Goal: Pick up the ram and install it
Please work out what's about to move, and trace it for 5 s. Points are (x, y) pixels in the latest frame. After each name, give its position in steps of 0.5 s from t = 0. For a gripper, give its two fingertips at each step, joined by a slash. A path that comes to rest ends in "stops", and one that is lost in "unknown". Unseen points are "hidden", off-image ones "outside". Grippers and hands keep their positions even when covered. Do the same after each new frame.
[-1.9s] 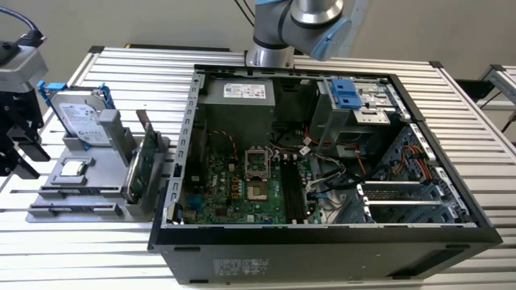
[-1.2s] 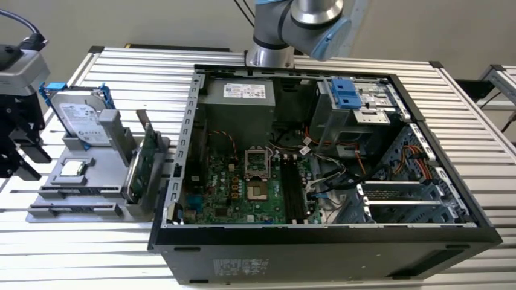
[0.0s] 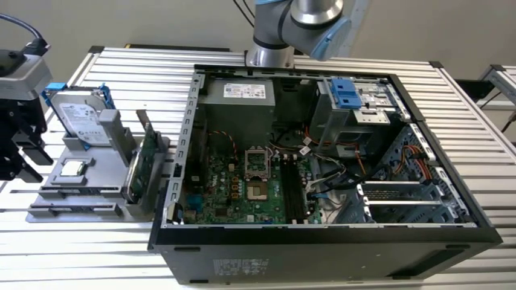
gripper: (17, 195)/(49, 144) (18, 196)/(50, 145) (19, 197)/(50, 146) (20, 199)/(51, 147) (21, 200)/(52, 149) (23, 201)/(53, 150) (24, 203)/(54, 152) (25, 204)/(55, 153) (26, 205)/(55, 155) stops

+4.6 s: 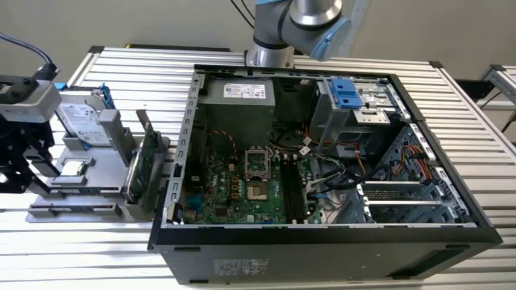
gripper: (27, 207)/(56, 156) (28, 208)/(56, 158) (29, 209)/(57, 159) (30, 211)/(58, 161) (32, 212)/(59, 162) (33, 213)/(60, 163) (33, 214)/(60, 164) (33, 214)/(60, 164) (35, 215)/(61, 166) (37, 217)/(62, 167) (38, 218)/(64, 169)

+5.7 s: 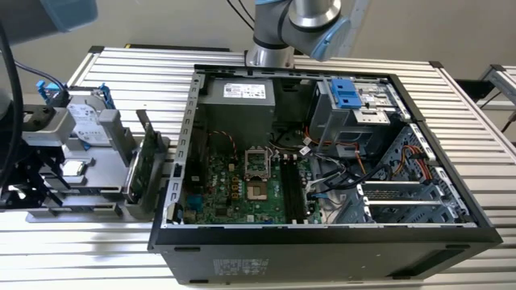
gripper: (41, 220)/(65, 171) (43, 221)/(66, 172) (44, 222)/(67, 174) (46, 223)/(68, 174) (47, 222)/(69, 174) (49, 222)/(70, 174) (50, 223)/(71, 175) (52, 224)/(72, 177) (53, 225)/(73, 178) stops

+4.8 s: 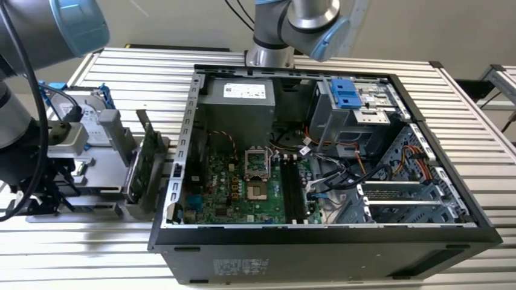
gripper: (56, 225)/(75, 179) (57, 224)/(76, 179) (59, 225)/(76, 180) (59, 226)/(76, 181) (60, 227)/(77, 182) (61, 228)/(77, 183) (62, 229)/(78, 184) (62, 230)/(78, 185) (62, 231)/(78, 186) (62, 231)/(78, 186) (71, 215)/(75, 204)

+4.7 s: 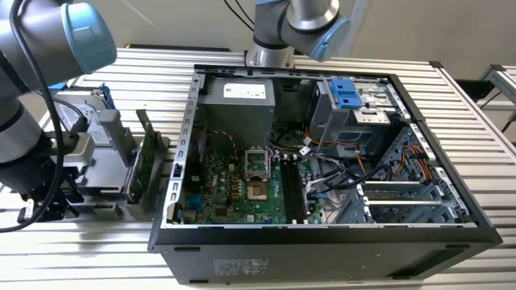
gripper: (62, 231)/(79, 186) (74, 210)/(74, 210) stops

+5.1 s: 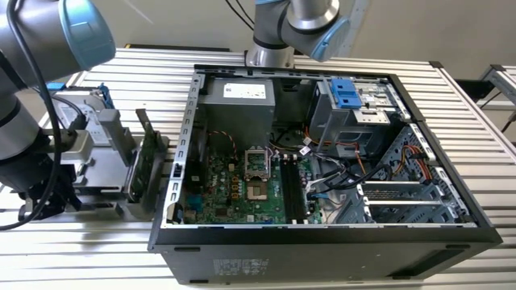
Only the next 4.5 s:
RAM stick: (72, 207) (71, 206) (69, 205) (68, 204) (67, 202) (67, 201) (67, 201) (66, 200) (64, 199) (63, 197)
gripper: (73, 209)/(73, 209) (72, 208)/(72, 208) (71, 207)/(71, 207) (70, 206)/(70, 206) (69, 205)/(69, 205) (68, 204)/(68, 204) (68, 204)/(68, 204) stops

